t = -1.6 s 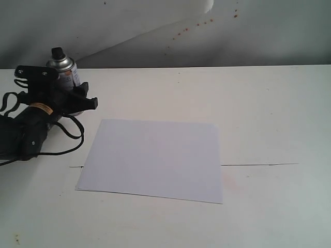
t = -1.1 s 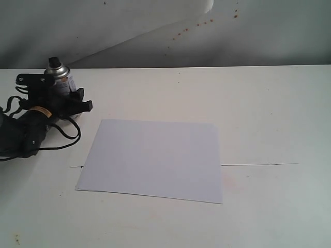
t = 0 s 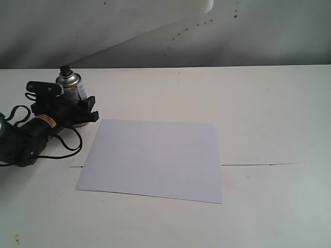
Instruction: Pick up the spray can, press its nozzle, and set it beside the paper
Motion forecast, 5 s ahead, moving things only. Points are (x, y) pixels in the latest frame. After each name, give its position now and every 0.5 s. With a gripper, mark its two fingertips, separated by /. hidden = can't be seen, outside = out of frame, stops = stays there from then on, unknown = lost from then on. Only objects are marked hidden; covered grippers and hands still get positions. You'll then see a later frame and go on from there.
robot's left gripper: (74, 96)/(95, 99) (70, 90)/(101, 95) (59, 53)/(96, 60) outside outside outside outside outside outside outside outside

